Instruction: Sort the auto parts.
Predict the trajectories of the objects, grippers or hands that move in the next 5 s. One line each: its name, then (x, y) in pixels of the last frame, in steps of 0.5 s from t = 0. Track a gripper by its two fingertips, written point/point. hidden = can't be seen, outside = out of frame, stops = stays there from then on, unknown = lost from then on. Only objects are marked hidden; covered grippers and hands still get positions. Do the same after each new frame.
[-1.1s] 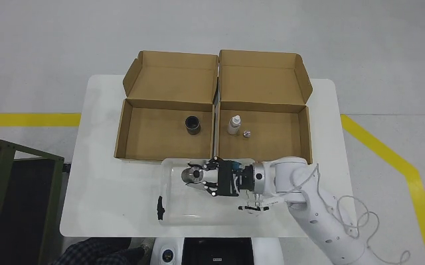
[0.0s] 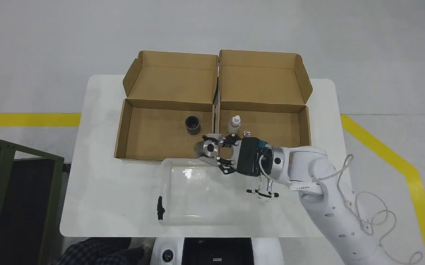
silver metal cylindrical part: (206, 148) (196, 143) (188, 139) (187, 138) hidden hidden hidden hidden hidden hidden (192, 142)
robot's right gripper: (198, 157)/(202, 140) (187, 148)/(191, 133) (181, 147)/(183, 133) (182, 145)/(183, 133) (186, 148)/(186, 136) (187, 149)/(187, 137) (188, 149)/(188, 138) (187, 151)/(187, 135) (180, 147)/(180, 129) (183, 147)/(186, 127) (214, 152)/(221, 130)

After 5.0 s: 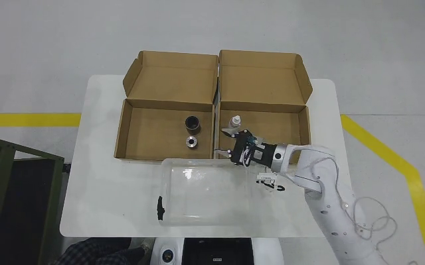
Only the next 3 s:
robot's right gripper: (214, 152)/(221, 130) (253, 150)/(265, 130) (285, 163)/(310, 135) (302, 170)/(340, 139) stops

